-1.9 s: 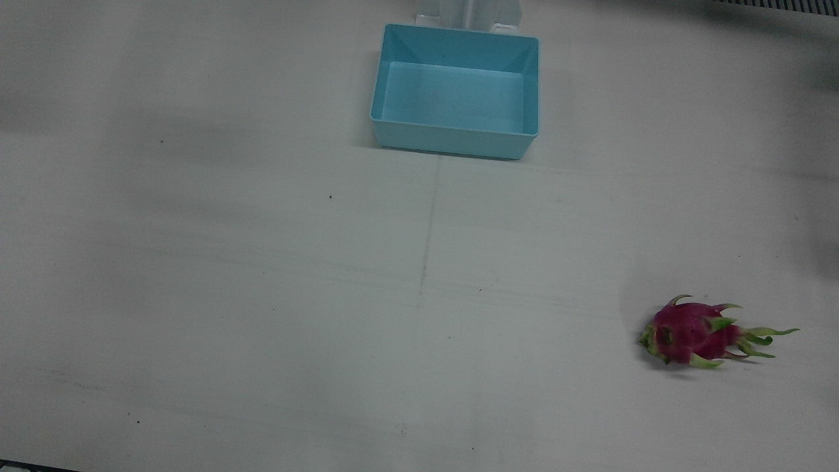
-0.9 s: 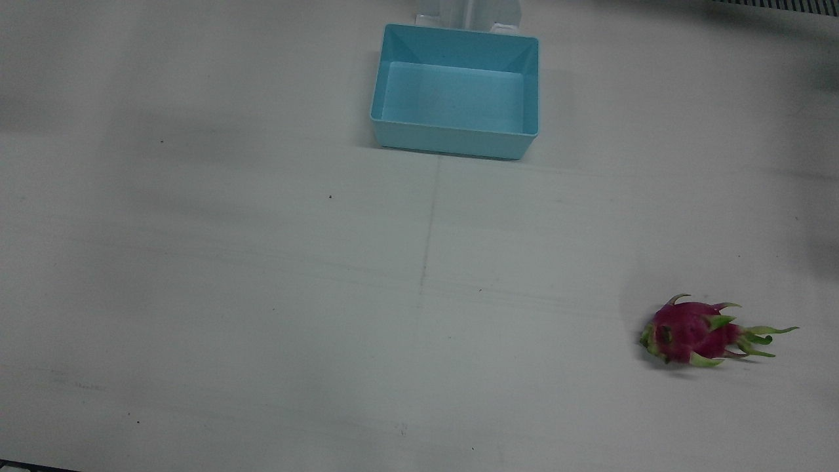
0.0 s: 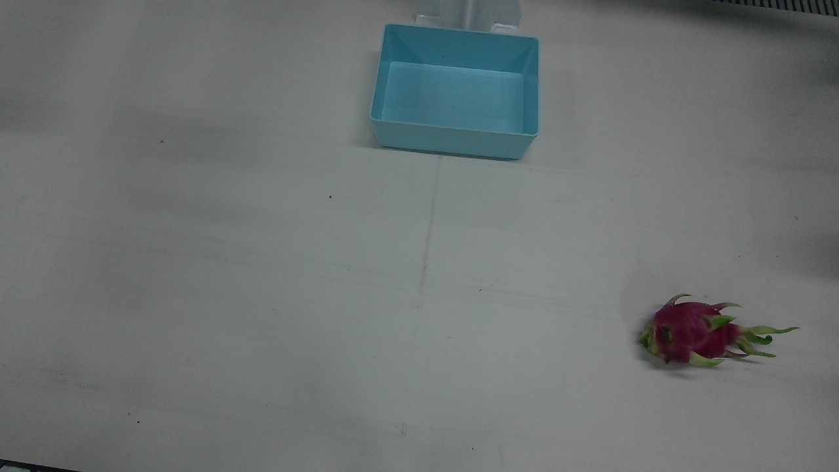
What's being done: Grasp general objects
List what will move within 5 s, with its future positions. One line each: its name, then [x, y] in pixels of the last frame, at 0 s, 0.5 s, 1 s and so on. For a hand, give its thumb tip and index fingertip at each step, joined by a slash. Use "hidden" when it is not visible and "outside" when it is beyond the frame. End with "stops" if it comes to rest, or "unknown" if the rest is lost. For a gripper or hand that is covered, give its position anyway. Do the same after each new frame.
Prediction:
white five-fingered robot hand: outside outside outside outside outside [787, 277]/[798, 382] [749, 277]/[763, 377] [717, 278]/[733, 372] [706, 281]/[721, 372] [695, 283]/[709, 369] [687, 290]/[702, 370]

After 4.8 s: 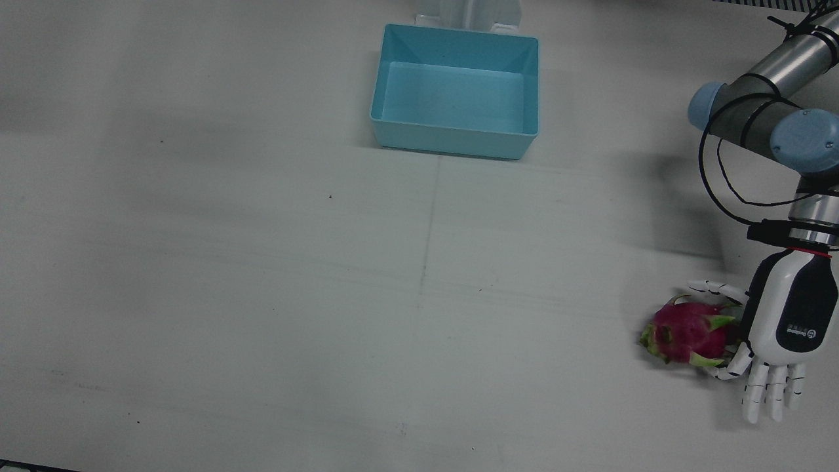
pink dragon fruit: [704, 334] [701, 340] [698, 346] [705, 342] [713, 337] [721, 332] [646, 270] [557, 199] [519, 158] [497, 126] [475, 95]
white five-fingered robot hand: [690, 285]/[703, 367] [683, 298]/[700, 373] [677, 312]/[698, 380] [682, 308]/[706, 377] [688, 302]/[715, 373] [694, 296]/[725, 369] [628, 234]/[647, 306] [550, 165]/[556, 233] [519, 127]/[517, 191] [502, 99]/[493, 158] [484, 72]/[469, 125]

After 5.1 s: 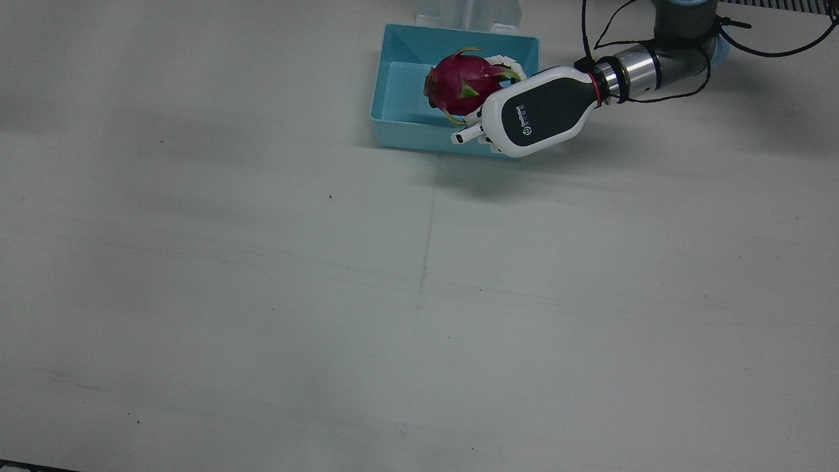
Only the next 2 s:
white five-fingered robot hand: [480, 64]/[463, 117] [485, 63]/[450, 102] [490, 62]/[438, 88] [500, 87]/[453, 113] [512, 116]/[472, 143]

